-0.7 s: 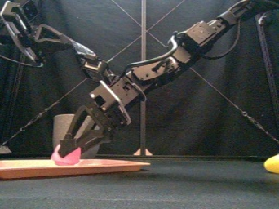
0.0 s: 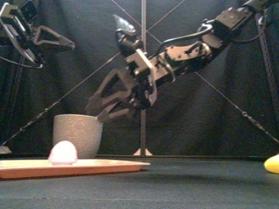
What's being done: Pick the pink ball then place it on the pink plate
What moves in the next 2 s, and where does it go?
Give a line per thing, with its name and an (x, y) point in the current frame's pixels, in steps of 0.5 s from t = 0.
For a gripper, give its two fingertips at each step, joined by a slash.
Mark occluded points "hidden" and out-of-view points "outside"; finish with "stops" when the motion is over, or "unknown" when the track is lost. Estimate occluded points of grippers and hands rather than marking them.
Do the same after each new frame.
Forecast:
left gripper: (74, 45)/(73, 48) (73, 47)/(73, 50) (72, 51)/(72, 53) (71, 56)/(70, 58) (68, 62)/(68, 63)
right gripper: (86, 111)/(99, 120) (157, 79)/(158, 92) (201, 74)/(199, 87) (217, 72)/(213, 85) (218, 75)/(214, 89)

